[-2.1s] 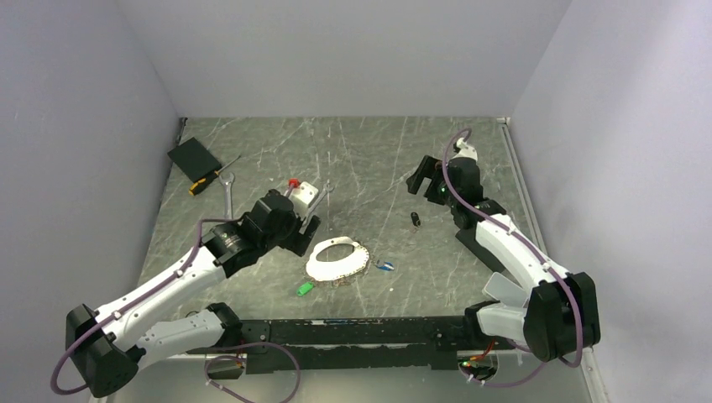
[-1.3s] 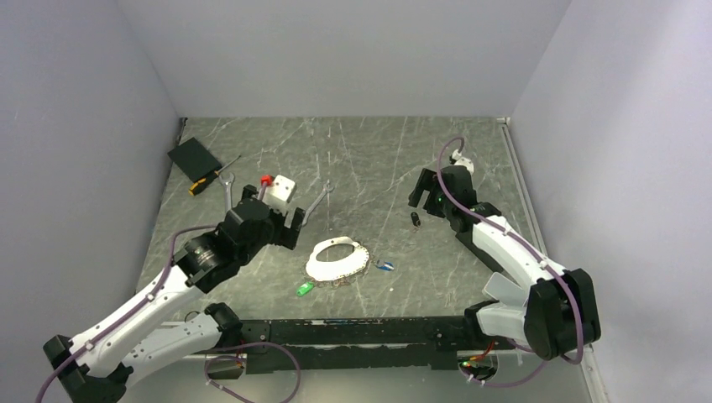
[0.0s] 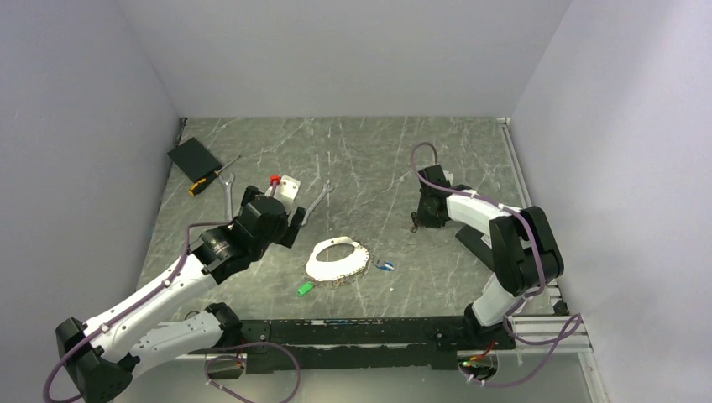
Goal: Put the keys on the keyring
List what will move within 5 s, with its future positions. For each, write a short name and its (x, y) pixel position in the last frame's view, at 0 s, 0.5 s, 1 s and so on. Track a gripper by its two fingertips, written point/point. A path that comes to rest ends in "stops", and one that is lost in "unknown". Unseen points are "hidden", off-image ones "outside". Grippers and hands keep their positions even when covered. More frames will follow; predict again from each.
key with black tag: (415, 223) (416, 226) hidden hidden (385, 187) (373, 188) (365, 195) (362, 202) (360, 208) stops
robot's left gripper: (259, 209)/(289, 223) (258, 209)/(289, 222) (259, 209)/(290, 223) (274, 208)/(301, 225) (285, 205)/(310, 223) (315, 201)/(334, 216) (327, 201)/(338, 214) (342, 201)/(349, 213) (350, 202)/(356, 213) (354, 201)/(358, 211) (357, 202)/(360, 210)
robot's right gripper: (421, 223)/(427, 224) (425, 221)/(425, 221) (421, 201)/(422, 201) (404, 188)/(405, 188) (389, 179)/(389, 179) (374, 180)/(374, 179) (368, 184)/(368, 184) (365, 195)/(365, 194) (362, 200)/(362, 199) stops

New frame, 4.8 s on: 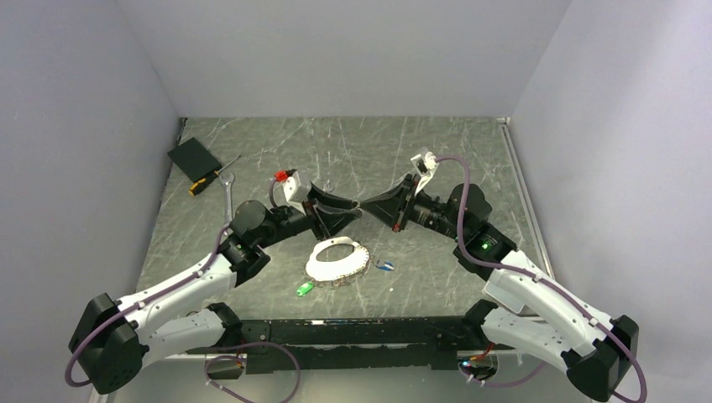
key with black tag: (359, 210) (358, 214) (356, 211) (352, 211) (332, 222) (317, 237) (320, 242) (336, 253) (339, 258) (332, 260) (325, 262)
robot's left gripper: (356, 203)/(360, 212) (357, 203)/(361, 211) (356, 211)/(356, 211) (351, 208)/(351, 208) (329, 215)/(329, 215) (317, 232)/(317, 232) (320, 235)/(320, 235) (335, 243)/(335, 243) (347, 253)/(347, 253) (338, 259)/(338, 259) (326, 258)/(326, 258)
robot's right gripper: (361, 203)/(361, 203) (360, 204)/(360, 204) (358, 206)/(358, 205) (356, 213)/(365, 199) (368, 211)/(382, 203) (371, 244)/(378, 241) (363, 263)/(368, 261) (366, 252)/(372, 249) (365, 259)/(375, 254) (352, 264)/(359, 261) (353, 272)/(359, 268)

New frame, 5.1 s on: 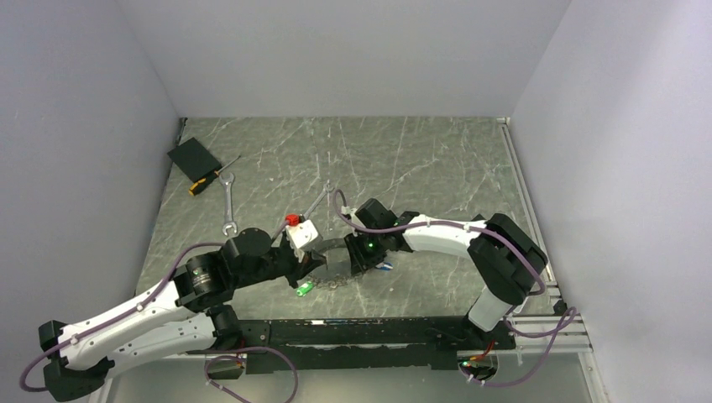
key with black tag: (324, 263) (321, 264) (320, 265) (320, 266) (320, 267) (316, 267) (310, 266) (309, 265) (308, 262) stops
robot's left gripper: (325, 259)/(325, 259) (321, 260)/(321, 260) (321, 261)/(321, 261) (322, 262)/(322, 262) (321, 263)/(321, 263) (306, 258)/(306, 258) (303, 259)/(303, 259) (310, 259)/(310, 259) (309, 255)/(309, 255) stops
robot's right gripper: (352, 274)/(358, 270) (346, 279)/(349, 277) (342, 267)/(348, 263) (341, 276)/(348, 271) (344, 288)/(357, 275) (348, 280)/(356, 272) (348, 276)/(358, 267) (341, 268)/(351, 260) (336, 273)/(341, 269) (335, 277)/(338, 274) (336, 272)/(336, 272)

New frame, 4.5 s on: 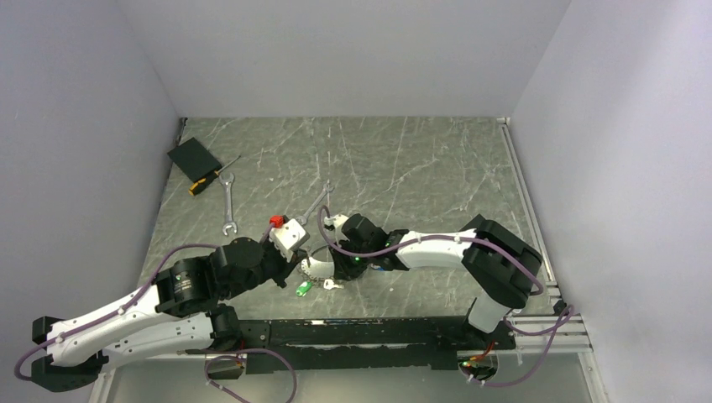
key with black tag: (307, 258) (307, 258) (306, 258) (300, 257) (287, 255) (288, 256) (289, 256) (288, 254) (287, 253) (287, 253) (289, 259)
metal keyring plate with tagged keys: (330, 260) (332, 259) (329, 244) (323, 237) (319, 238) (319, 239) (318, 239) (318, 240) (318, 240) (319, 242) (320, 246)
robot's left gripper: (306, 253)/(306, 253) (306, 253)/(306, 253) (307, 253)/(307, 253) (303, 251)/(303, 251) (287, 250)/(287, 250) stops
robot's right gripper: (335, 277)/(338, 274) (336, 272)/(336, 271) (343, 241)/(343, 241) (320, 242)/(334, 240) (325, 240)/(333, 234) (324, 259)/(332, 247) (324, 263)/(327, 242) (320, 265)/(321, 249) (315, 262)/(315, 256) (313, 258)/(313, 258) (319, 255)/(319, 255)

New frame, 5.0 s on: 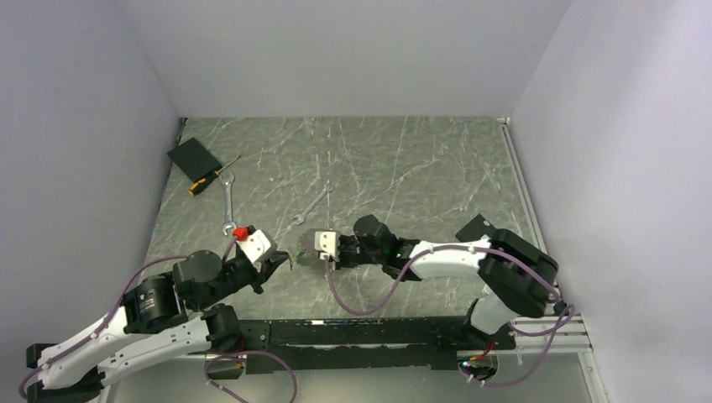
key with black tag: (289, 259) (303, 272) (312, 271) (320, 261) (321, 261) (315, 272) (314, 273) (320, 276) stops
metal keyring plate with tagged keys: (320, 246) (323, 255) (325, 258) (326, 258) (327, 257) (327, 255) (328, 261) (330, 272) (330, 279) stops
robot's left gripper: (288, 254)/(288, 254) (304, 269)/(304, 269) (314, 277)/(314, 277) (311, 258)/(311, 258) (325, 251)/(325, 251) (305, 261)/(305, 261) (310, 265)/(310, 265) (316, 269)/(316, 269) stops
robot's right gripper: (320, 254)/(320, 254) (323, 263)/(323, 263) (328, 263)/(328, 263) (328, 263)/(328, 262) (329, 260)/(329, 259) (332, 258)/(332, 257) (329, 264)/(329, 264) (326, 268)/(326, 267) stops

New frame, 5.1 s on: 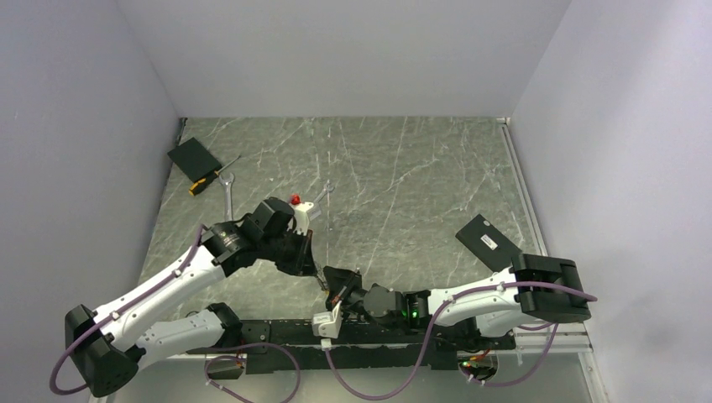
key with black tag: (320, 281) (315, 282) (313, 281) (310, 281) (311, 281) (310, 282) (313, 280) (314, 279) (315, 280) (313, 275) (309, 268)

